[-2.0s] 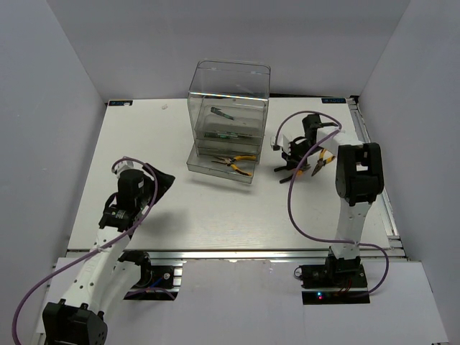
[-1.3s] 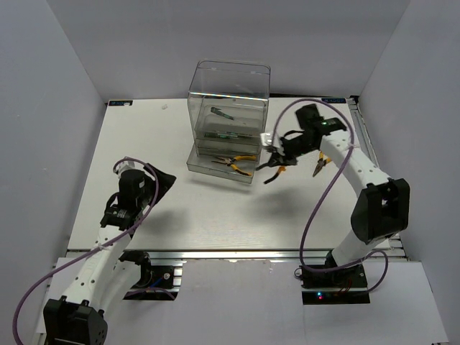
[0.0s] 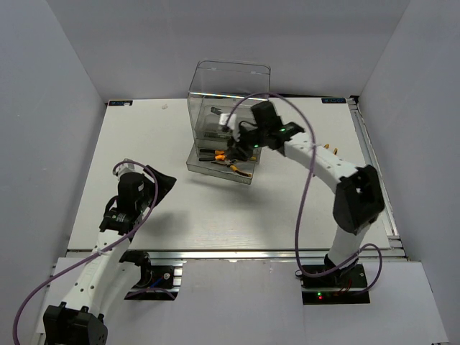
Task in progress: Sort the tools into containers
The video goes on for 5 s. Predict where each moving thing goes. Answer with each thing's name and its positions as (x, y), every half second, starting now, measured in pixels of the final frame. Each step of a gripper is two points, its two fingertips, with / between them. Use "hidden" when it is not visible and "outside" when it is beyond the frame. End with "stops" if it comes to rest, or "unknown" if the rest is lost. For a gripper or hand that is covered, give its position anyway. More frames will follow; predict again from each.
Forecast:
yellow-handled pliers: (323, 162) (323, 162) (323, 162) (322, 162) (327, 164) (316, 165) (273, 174) (230, 156) (230, 155) (231, 159) (231, 159)
robot's right gripper: (227, 157)/(228, 150) (298, 159)/(304, 154) (321, 148)/(337, 149) (332, 155)/(339, 156) (333, 156)/(335, 157) (316, 153)/(317, 152) (261, 166)/(261, 164) (216, 147)/(216, 145) (217, 150)/(218, 142) (219, 162)/(219, 162) (215, 189)/(215, 189)

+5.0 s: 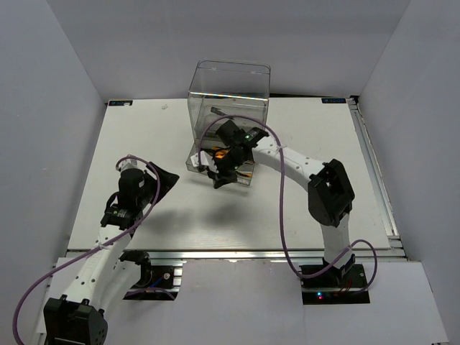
black and orange pliers: (214, 155) hidden (221, 135) (224, 121) (224, 119) stops
yellow-handled pliers: (231, 159) hidden (234, 139) hidden (236, 124) stops
yellow-handled pliers: (235, 165) hidden (239, 143) hidden (239, 127) stops
clear plastic drawer: (223, 160) (224, 154) (225, 143) (229, 125) (229, 124) stops
clear drawer cabinet: (229, 110) (229, 109) (228, 106) (229, 104) stops
green and black screwdriver: (224, 114) (224, 113) (224, 110) (224, 107) stops
green and black screwdriver: (224, 135) (224, 134) (224, 130) hidden (224, 127) stops
robot's left gripper: (166, 188)/(177, 176) (164, 189)/(176, 177) (164, 190)/(176, 178) (165, 190)/(177, 178) (183, 180)/(191, 171) (216, 154)/(219, 149) (222, 149)/(223, 144) (224, 143)/(225, 139) (224, 144)/(224, 141) (225, 141)/(225, 141) (219, 163)/(219, 163)
robot's right gripper: (215, 187)/(215, 187) (221, 184)/(221, 183) (223, 173)/(225, 164) (225, 155)/(231, 140) (234, 158)/(234, 147) (262, 157)/(263, 153) (272, 152)/(273, 147) (272, 152)/(273, 147) (272, 153)/(273, 148) stops

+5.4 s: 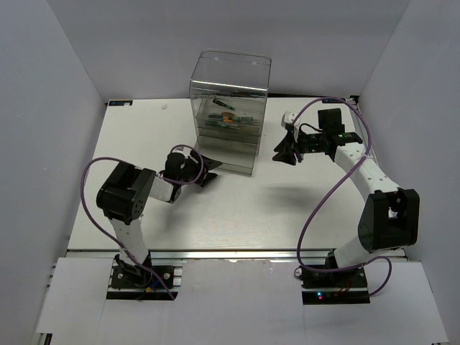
adjustable wrench: (136, 206) (136, 206) (136, 206) (136, 206) (137, 205) (148, 197) (173, 180) (209, 160) (229, 153) (229, 157) hidden
robot's left gripper: (217, 174)/(221, 163) (177, 172)/(193, 159) (134, 192)/(150, 188) (127, 200)/(143, 198) (135, 199)/(141, 198) (145, 193)/(150, 191) (168, 170)/(171, 167) (213, 154)/(215, 151) (222, 149)/(225, 140) (221, 136)/(221, 136) (173, 165)/(173, 165)
robot's right gripper: (272, 158)/(274, 150) (273, 163)/(275, 155) (274, 167)/(275, 158) (274, 168)/(275, 160) (274, 168)/(275, 160) (274, 168)/(275, 160) (274, 167)/(275, 158) (274, 167)/(275, 158) (274, 167)/(276, 159) (258, 177)/(258, 177) (216, 187)/(216, 187)

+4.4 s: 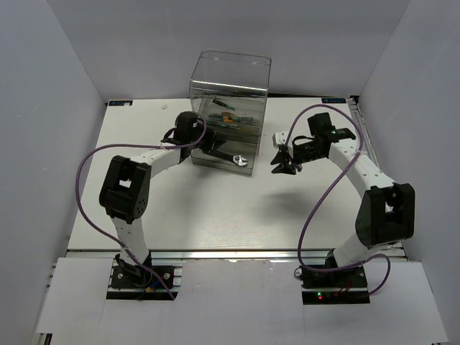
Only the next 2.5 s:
clear plastic drawer: (226, 152) (227, 147) (228, 140) (230, 130) stops
robot's left gripper: (225, 140)/(226, 137) (184, 149)/(184, 149) (162, 182)/(167, 178) (161, 187)/(172, 179) (169, 180)/(186, 170) (181, 162)/(198, 157)
robot's right gripper: (270, 172)/(269, 165) (223, 194)/(223, 194) (215, 172)/(217, 164) (224, 161)/(231, 144) (237, 153)/(245, 133) (288, 142)/(307, 130)

